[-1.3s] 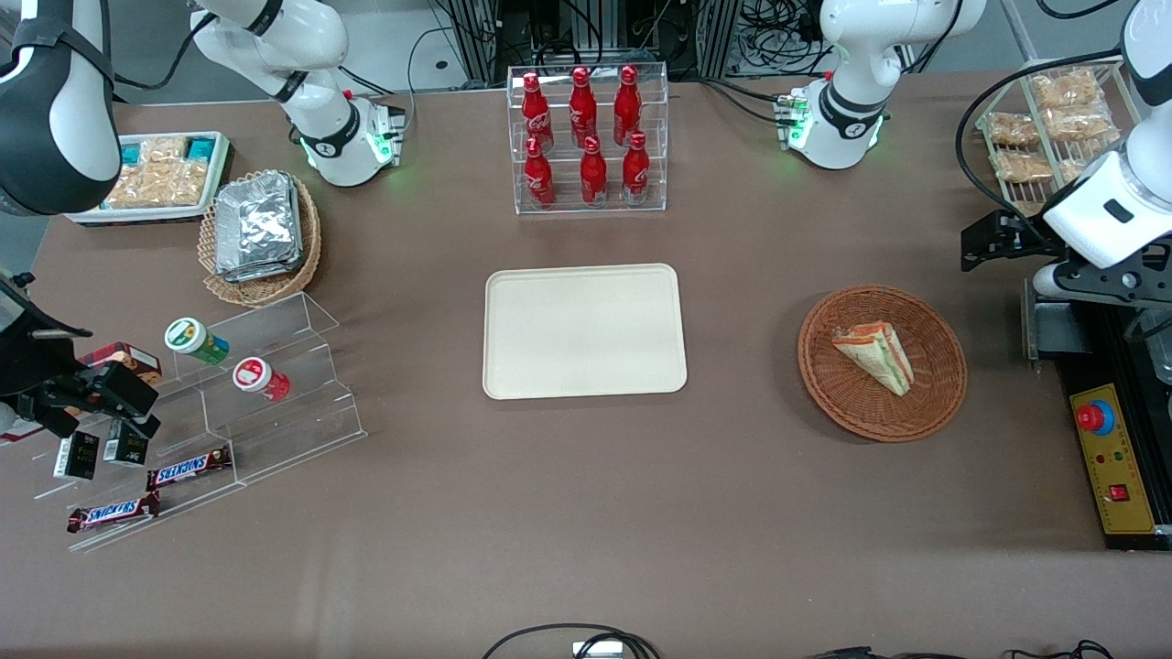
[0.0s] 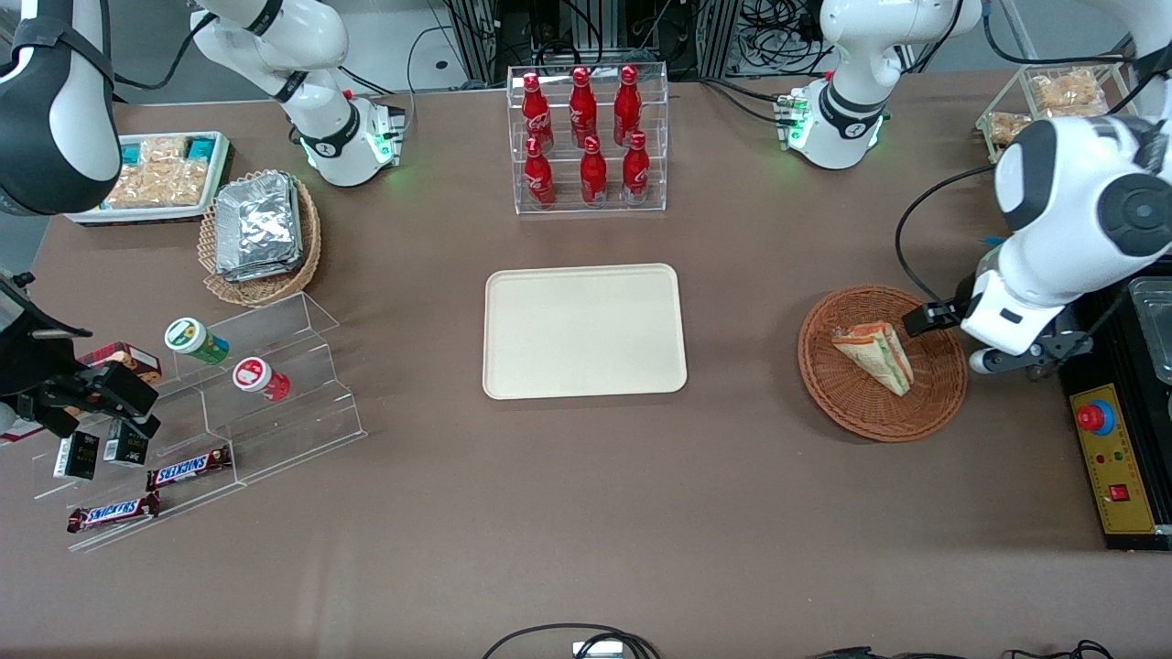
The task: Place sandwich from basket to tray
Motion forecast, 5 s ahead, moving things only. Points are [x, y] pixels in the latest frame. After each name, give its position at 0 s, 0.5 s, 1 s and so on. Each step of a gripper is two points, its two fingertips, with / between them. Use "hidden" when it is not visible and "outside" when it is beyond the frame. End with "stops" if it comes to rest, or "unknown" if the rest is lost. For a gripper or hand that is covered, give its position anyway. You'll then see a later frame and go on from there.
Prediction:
wrapped triangular sandwich: [877, 353] [877, 353] [877, 353] [877, 353] [877, 353] [877, 355] [891, 352] [829, 354] [747, 335] [688, 316] [654, 315]
gripper: [915, 330]/[975, 316] [892, 342]/[938, 315] [876, 355]/[913, 323] [865, 355]/[900, 324] [860, 356]/[893, 326] [868, 349]/[881, 338] [887, 340]/[895, 333] [819, 335]/[830, 330] [735, 304]/[747, 302] [675, 274]/[685, 276] [653, 281]/[662, 282]

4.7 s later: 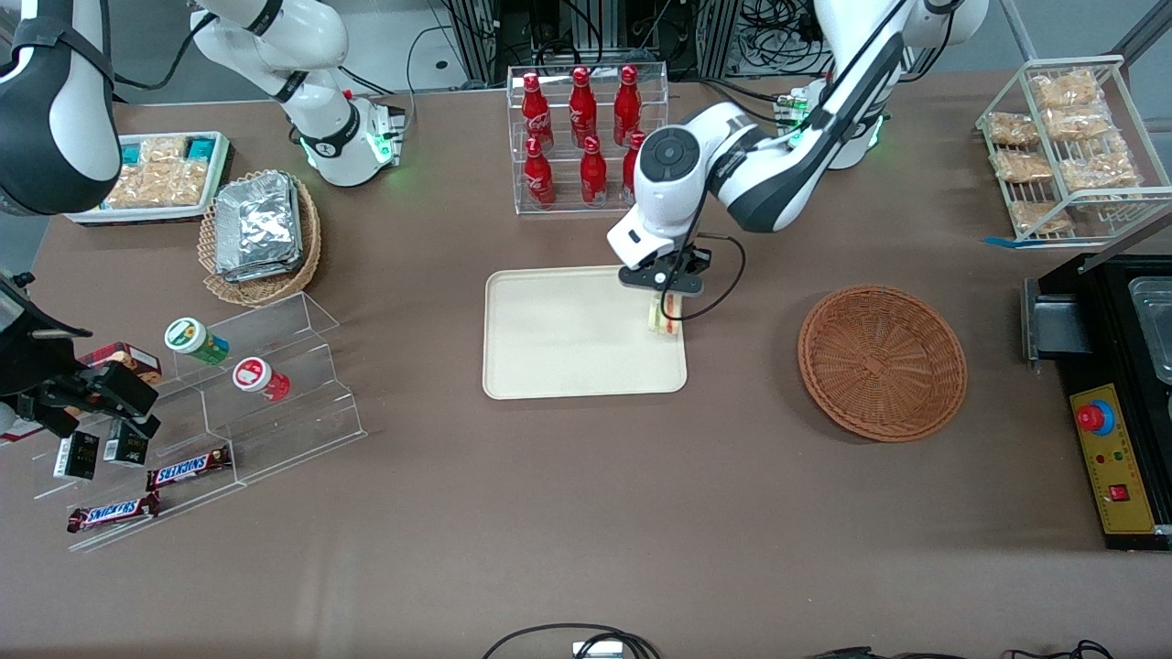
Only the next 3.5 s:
wrapped triangular sandwich: [667, 309] [649, 319] [641, 326] hidden hidden hidden hidden [635, 315]
gripper: [665, 273]/[676, 274] [646, 289]/[654, 290] [637, 296]/[648, 297] [617, 297]/[660, 300] [625, 327]/[675, 322] [690, 359]/[744, 342] [778, 366]/[837, 340] [883, 330]/[954, 312]

